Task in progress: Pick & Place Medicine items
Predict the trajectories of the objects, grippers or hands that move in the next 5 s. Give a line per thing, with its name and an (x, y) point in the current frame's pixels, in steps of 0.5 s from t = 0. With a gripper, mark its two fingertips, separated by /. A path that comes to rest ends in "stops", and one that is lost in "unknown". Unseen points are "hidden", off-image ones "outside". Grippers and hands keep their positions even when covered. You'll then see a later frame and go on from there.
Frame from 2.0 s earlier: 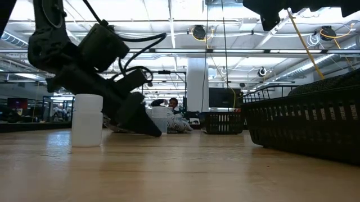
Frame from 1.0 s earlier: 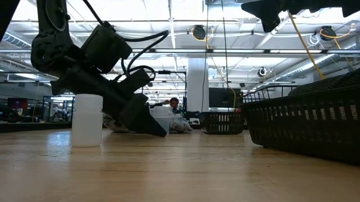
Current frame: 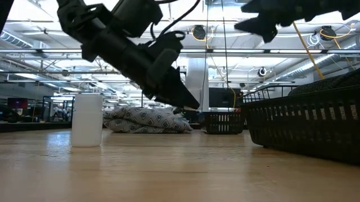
white plastic medicine bottle: (192, 93) (198, 87) (199, 85) (199, 85) (199, 85) (202, 81) (203, 72) (206, 61) (210, 70) (214, 91) (209, 110)
robot's left gripper: (193, 107)/(197, 105) (199, 100)/(203, 98) (197, 103)/(200, 102) (199, 100)/(202, 99) (200, 98)/(204, 97) (204, 92)/(208, 89) (204, 92)/(208, 89) (203, 77)/(210, 70) (199, 67)/(206, 61) (196, 57)/(203, 49) (195, 60)/(202, 52)
robot's right gripper: (241, 11)/(237, 26) (214, 57)/(214, 65) (199, 66)/(199, 73) (200, 67)/(200, 74) (200, 68)/(200, 75) (200, 69)/(200, 74) (201, 68)/(201, 72) (204, 51)/(205, 55) (206, 54)/(208, 58) (211, 84)/(216, 85) (205, 102)/(210, 103)

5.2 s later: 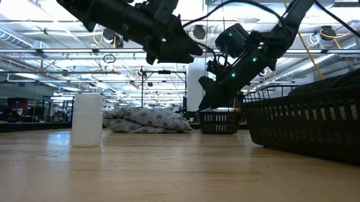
white plastic medicine bottle: (87, 121) (87, 121) (87, 121) (87, 121) (87, 121) (87, 121) (87, 121) (100, 121) (120, 121) (127, 121) (126, 121)
robot's left gripper: (195, 60)/(202, 52) (195, 60)/(202, 52) (195, 60)/(202, 51) (186, 76)/(193, 69) (129, 100)/(129, 101) (81, 64)/(76, 56) (53, 113)/(38, 113) (71, 145)/(54, 154) (124, 130)/(123, 135) (139, 155)/(141, 161) (115, 152)/(110, 159)
robot's right gripper: (203, 106)/(208, 106) (205, 111)/(210, 111) (203, 111)/(211, 110) (201, 91)/(208, 91) (232, 25)/(231, 34) (255, 7)/(248, 21) (257, 4)/(250, 18) (258, 2)/(250, 17) (258, 3)/(250, 18) (259, 6)/(251, 20) (259, 8)/(251, 22)

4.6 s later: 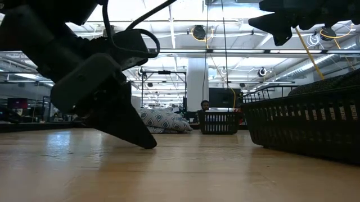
white plastic medicine bottle: (127, 121) (126, 121) (133, 116) (157, 102) (191, 80) (199, 72) (199, 72) (200, 71) (198, 74) (197, 75) (200, 70)
robot's left gripper: (139, 154)/(139, 162) (115, 150)/(109, 156) (126, 141)/(124, 145) (160, 119)/(164, 121) (197, 91)/(202, 90) (201, 87)/(206, 85) (202, 87)/(206, 85) (203, 86)/(208, 83) (200, 89)/(204, 87) (199, 90)/(205, 87) (197, 80)/(203, 75)
robot's right gripper: (259, 6)/(251, 20) (259, 8)/(251, 23) (259, 9)/(251, 23) (258, 9)/(251, 24) (229, 43)/(228, 51) (204, 57)/(203, 65) (202, 55)/(202, 64) (197, 57)/(198, 65) (195, 62)/(196, 68) (196, 66)/(197, 69) (197, 61)/(198, 65)

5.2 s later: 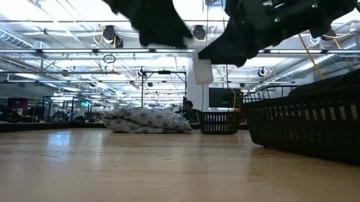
white plastic medicine bottle: (202, 67) (207, 71) (209, 99) (210, 116) hidden hidden hidden hidden hidden hidden hidden
gray diamond-patterned cloth: (147, 121) (147, 121) (147, 121) (147, 121) (147, 121) (147, 121) (147, 121) (148, 121) (150, 121) (153, 121) (178, 121)
small black plastic basket: (218, 122) (218, 122) (218, 122) (218, 122) (218, 122) (218, 122) (218, 122) (218, 122) (218, 122) (218, 122) (238, 123)
robot's left gripper: (189, 50)/(194, 39) (171, 48)/(175, 40) (168, 57)/(172, 49) (168, 57)/(172, 49) (167, 59)/(171, 51) (167, 59)/(171, 52) (125, 82)/(133, 77) (102, 113)/(113, 104) (102, 125)/(116, 113) (122, 128)/(134, 112) (151, 127)/(162, 113)
robot's right gripper: (202, 57)/(203, 61) (205, 63)/(209, 65) (206, 93)/(211, 94) (207, 108)/(212, 108) (205, 109)/(213, 109) (207, 95)/(214, 95) (229, 48)/(233, 52) (234, 45)/(237, 48) (236, 47)/(238, 50) stops

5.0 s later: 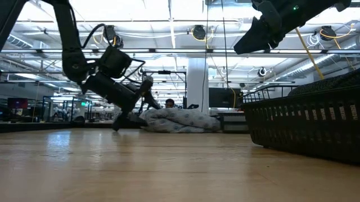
gray diamond-patterned cloth: (178, 121) (182, 121) (182, 119) (174, 107) (158, 75) hidden hidden hidden hidden hidden hidden
robot's left gripper: (151, 127)/(162, 113) (152, 128)/(164, 116) (154, 124)/(155, 124) (159, 87)/(159, 87) (150, 48)/(150, 48) outside outside outside outside outside outside
robot's right gripper: (236, 48)/(238, 50) (236, 47)/(238, 50) (236, 47)/(238, 50) (235, 46)/(237, 49) (227, 36)/(231, 41) (212, 52)/(214, 57) (185, 54)/(187, 62) outside outside outside outside

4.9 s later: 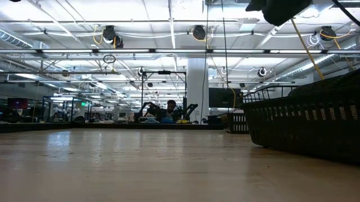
gray diamond-patterned cloth: hidden hidden hidden hidden (148, 2) (157, 0) (159, 3) (175, 7) (169, 15) (166, 26) (160, 34)

